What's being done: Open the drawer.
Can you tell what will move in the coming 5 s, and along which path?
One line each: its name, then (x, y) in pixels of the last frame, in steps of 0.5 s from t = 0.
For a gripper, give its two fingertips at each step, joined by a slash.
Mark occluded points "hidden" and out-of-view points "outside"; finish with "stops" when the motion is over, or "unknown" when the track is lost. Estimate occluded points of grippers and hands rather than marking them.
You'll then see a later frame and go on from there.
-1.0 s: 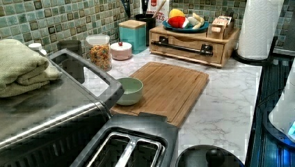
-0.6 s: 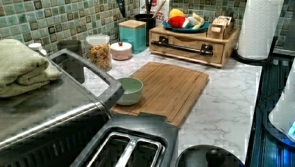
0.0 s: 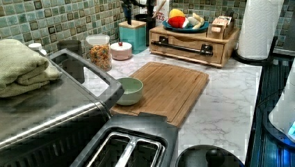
wooden drawer with black handle: (192, 43) (192, 43) (192, 43) (192, 43) (192, 43) (192, 43) (192, 43) (192, 43) (192, 43) (190, 45) (186, 48)
black robot gripper: (130, 25)/(150, 21) (145, 33)/(155, 27) (156, 30)/(163, 24) (163, 28)/(172, 22) (169, 36)/(178, 28) (171, 46)/(180, 37) (171, 50)/(182, 41) (174, 59)/(184, 49) (176, 65)/(185, 55) (171, 68)/(181, 58) (162, 73)/(174, 64)

